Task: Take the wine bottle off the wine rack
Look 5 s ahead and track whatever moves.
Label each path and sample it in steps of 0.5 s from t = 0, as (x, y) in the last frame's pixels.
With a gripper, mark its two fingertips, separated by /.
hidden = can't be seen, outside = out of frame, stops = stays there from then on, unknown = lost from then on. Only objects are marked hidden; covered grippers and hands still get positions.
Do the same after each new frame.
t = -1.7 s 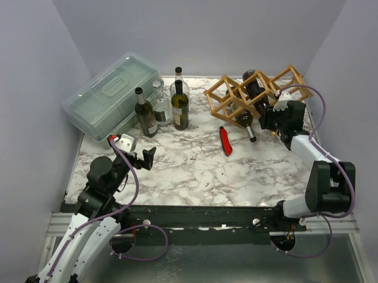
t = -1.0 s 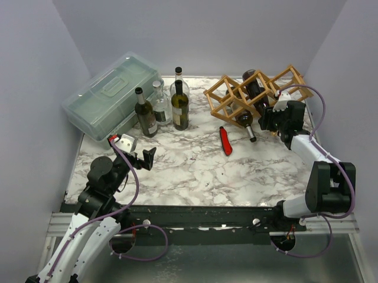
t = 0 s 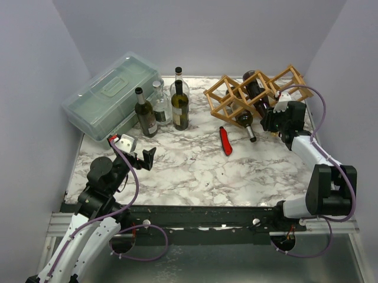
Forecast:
red wine bottle with gold cap: (259, 99) (261, 103) (264, 108) (265, 111) (266, 113) (266, 114) (266, 115) (267, 116) (267, 117) stops
robot's left gripper: (133, 137)/(155, 147) (133, 137)/(155, 147) (133, 137)/(155, 147) (133, 137)/(155, 147) (133, 137)/(155, 147) (136, 137)/(157, 148) (144, 138)/(163, 150) (154, 139)/(170, 152) (162, 142)/(176, 153) (173, 144)/(185, 155) (197, 148)/(209, 157)
robot's right gripper: (262, 121)/(269, 120) (264, 124)/(271, 123) (265, 128)/(272, 128) (266, 132)/(273, 132) (266, 134)/(273, 133) (267, 134)/(274, 134) (268, 135)/(275, 134) (267, 137)/(275, 136) (268, 139)/(275, 138) stops

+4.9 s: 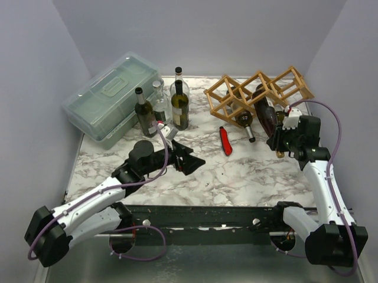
red wine bottle with gold cap: (268, 119) (268, 120) (268, 121) (269, 121) (269, 122) (269, 122) (269, 123) (269, 123) (268, 124) (266, 125) (265, 127)
robot's left gripper: (193, 149)/(204, 160) (225, 136)/(237, 136) (244, 131)/(256, 124) (253, 126)/(265, 116) (254, 122)/(266, 111) (255, 118)/(268, 106) (254, 119)/(267, 107) (254, 119)/(268, 107) (258, 123)/(272, 111) (260, 128)/(274, 117) (260, 127)/(272, 117)

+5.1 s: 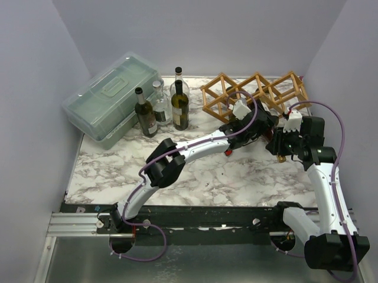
red wine bottle with gold cap: (265, 127) (264, 129) (263, 131) (263, 133) (262, 135) (255, 138) (245, 140) (237, 144) (224, 154) (218, 159) (214, 163)
robot's left gripper: (260, 127)/(272, 117) (258, 128)/(270, 118) (259, 131)/(272, 121) (259, 134)/(272, 124) (260, 135)/(272, 124) (252, 140)/(263, 128) (242, 142)/(250, 130) (235, 147)/(243, 134) (223, 157)/(230, 144) (215, 165)/(221, 152) (213, 167)/(219, 154)
robot's right gripper: (267, 146)/(275, 145) (266, 147)/(273, 146) (267, 151)/(274, 150) (268, 154)/(275, 153) (270, 156)/(277, 154) (265, 160)/(271, 156) (258, 159)/(263, 155) (253, 162)/(256, 157) (240, 171)/(243, 166) (232, 179)/(235, 173) (230, 179)/(233, 174)

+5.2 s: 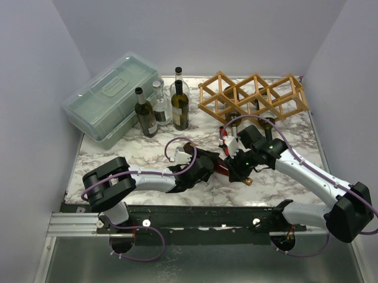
red wine bottle with gold cap: (214, 163) (214, 163) (212, 163) (208, 166) (204, 168) (205, 169) (205, 169) (206, 168) (207, 167) (212, 168) (213, 169)
robot's left gripper: (213, 168)/(218, 155) (213, 168)/(219, 155) (213, 170)/(221, 156) (212, 173)/(220, 158) (206, 173)/(215, 159) (210, 178)/(217, 162) (214, 183)/(219, 164) (203, 183)/(209, 163) (184, 170)/(197, 169) (195, 163)/(207, 184) (207, 159)/(214, 181)
robot's right gripper: (230, 179)/(233, 174) (230, 180)/(233, 174) (228, 178)/(232, 172) (226, 177)/(229, 171) (222, 176)/(225, 170) (224, 178)/(226, 172) (225, 179)/(228, 172) (225, 178)/(227, 172) (227, 177)/(229, 171) (233, 178)/(235, 171) (233, 178)/(235, 171)

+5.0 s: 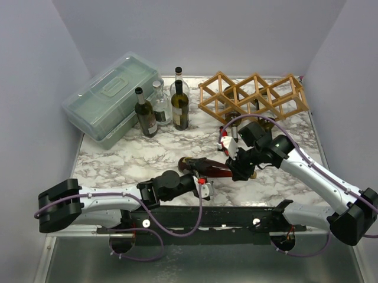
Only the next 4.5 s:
red wine bottle with gold cap: (213, 169) (212, 169) (211, 169) (211, 169) (210, 169) (200, 174) (194, 172) (186, 163) (180, 158) (178, 157)
robot's left gripper: (207, 159)/(213, 181) (218, 157)/(223, 178) (219, 159)/(223, 178) (221, 160)/(224, 176) (221, 160)/(223, 174) (212, 166)/(214, 180) (205, 161)/(209, 174) (194, 151)/(201, 164) (185, 147)/(194, 159) (182, 145)/(192, 157)
robot's right gripper: (233, 178)/(235, 171) (232, 178)/(235, 171) (231, 177)/(233, 171) (231, 177)/(233, 171) (231, 177)/(233, 170) (221, 165)/(226, 147) (225, 153)/(232, 137) (215, 142)/(225, 128) (204, 143)/(210, 130) (196, 142)/(199, 135)

